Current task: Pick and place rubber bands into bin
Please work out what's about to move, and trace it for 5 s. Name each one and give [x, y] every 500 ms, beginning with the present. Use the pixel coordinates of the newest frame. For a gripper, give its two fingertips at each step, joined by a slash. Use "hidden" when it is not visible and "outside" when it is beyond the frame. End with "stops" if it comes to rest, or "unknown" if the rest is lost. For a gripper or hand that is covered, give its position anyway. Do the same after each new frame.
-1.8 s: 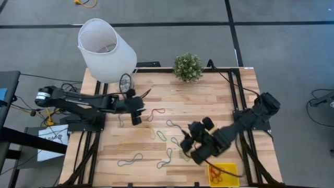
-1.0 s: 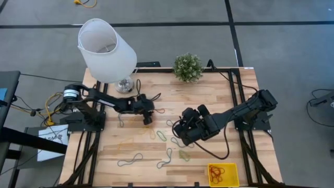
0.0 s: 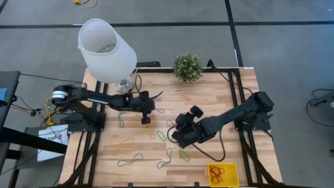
red rubber band: [155, 113] [150, 113] [148, 116] [148, 117] [148, 119] hidden hidden hidden hidden hidden hidden
robot's left gripper: [154, 109]/[154, 109] [148, 109]/[148, 109] [148, 110]/[148, 110] [149, 110]/[149, 110] [149, 110]/[149, 110] [149, 107]/[148, 109] [147, 99]/[148, 103] [149, 99]/[150, 103] stops
robot's right gripper: [175, 120]/[179, 115] [155, 114]/[158, 110] [147, 112]/[150, 108] [148, 112]/[150, 109] [152, 111]/[152, 111] [159, 116]/[159, 116] [183, 132]/[183, 132] [217, 167]/[217, 167] [221, 180]/[221, 180] [215, 178]/[216, 178] [213, 176]/[216, 173]

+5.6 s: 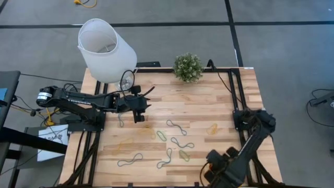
yellow rubber band: [149, 133] [149, 133] [149, 133] [149, 133] [149, 133] [149, 133] [149, 133] [149, 133] [149, 133] [148, 133] [154, 139]
robot's left gripper: [150, 100]/[151, 104] [136, 102]/[137, 106] [122, 98]/[124, 102] [136, 108]/[137, 111] [143, 121]/[143, 125] [145, 126]/[145, 130] [143, 127]/[144, 131] [144, 129]/[144, 133] [143, 132]/[143, 136] [144, 132]/[144, 136] [151, 136]/[151, 136]
robot's right gripper: [216, 164]/[220, 159] [205, 139]/[209, 135] [211, 120]/[215, 118] [201, 130]/[205, 127] [200, 126]/[203, 123] [199, 125]/[202, 122] [198, 125]/[202, 122] [198, 126]/[201, 123] stops

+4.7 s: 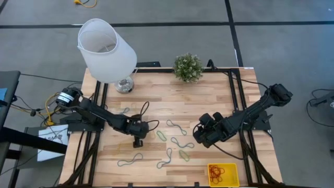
yellow rubber band: [148, 133] [158, 144] [169, 154] [184, 166] [208, 177] [215, 178] [217, 179] [216, 178] [215, 177] [213, 176] [210, 175]
robot's left gripper: [144, 132]/[144, 134] [159, 143]/[159, 143] [167, 150]/[167, 150] [186, 164]/[186, 164] [209, 178]/[209, 178] [214, 178]/[214, 178] [216, 179]/[216, 179] [217, 178]/[217, 178] [217, 176]/[216, 176] [219, 172]/[214, 179] [215, 176]/[208, 183]
robot's right gripper: [198, 126]/[201, 123] [200, 134]/[204, 131] [216, 156]/[219, 152] [215, 146]/[218, 143] [213, 136]/[216, 133] [217, 135]/[220, 131] [227, 135]/[230, 131] [247, 145]/[249, 141] [246, 147]/[249, 143] stops

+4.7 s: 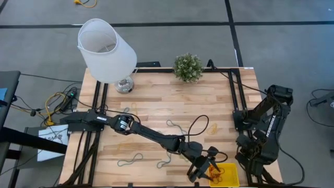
yellow rubber band: [211, 175] [209, 175] [208, 174] [208, 174] [208, 174] [208, 174] [208, 174] [208, 174] [209, 174] [215, 173] [220, 173]
robot's left gripper: [219, 173]/[213, 181] [217, 173]/[211, 180] [221, 155]/[217, 162] [199, 136]/[194, 139] [173, 115]/[170, 122] [162, 115]/[161, 122] stops
robot's right gripper: [245, 148]/[248, 144] [243, 148]/[246, 144] [225, 162]/[227, 158] [216, 173]/[218, 169] [212, 175]/[213, 171] [216, 177]/[217, 174] [216, 186]/[217, 184] [213, 184]/[214, 182] [213, 182]/[213, 182] [221, 180]/[221, 180] [227, 170]/[227, 170]

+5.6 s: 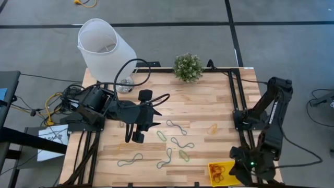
yellow rubber band: [226, 173] [227, 173] [225, 172] [222, 172] stops
robot's left gripper: [161, 116]/[160, 123] [160, 116]/[159, 123] [161, 116]/[160, 123] [161, 116]/[160, 123] [146, 98]/[146, 106] [132, 99]/[133, 105] [127, 106]/[129, 111] [129, 112]/[130, 117] stops
robot's right gripper: [230, 174]/[230, 174] [230, 171]/[230, 171] [228, 172]/[228, 172] [225, 170]/[226, 167] [211, 138]/[213, 135] [209, 134]/[211, 132] [212, 132]/[214, 130] [213, 130]/[216, 129] [212, 128]/[215, 128] [213, 128]/[216, 127] [212, 127]/[213, 127]

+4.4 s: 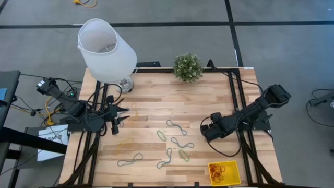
robot's left gripper: [129, 110]/[130, 116] [129, 110]/[130, 116] [128, 108]/[130, 114] [129, 108]/[130, 113] [130, 109]/[132, 114] [131, 111]/[133, 116] [131, 108]/[132, 114] [127, 113]/[129, 118] [127, 127]/[127, 132] [124, 134]/[125, 138] [121, 137]/[122, 141]
robot's right gripper: [213, 128]/[216, 127] [213, 127]/[214, 127] [211, 135]/[211, 135] [223, 157]/[223, 157] [227, 170]/[227, 170] [222, 169]/[225, 167] [202, 158]/[204, 154] [175, 128]/[177, 125] [180, 121]/[183, 118] [192, 127]/[195, 124] [189, 128]/[191, 126]

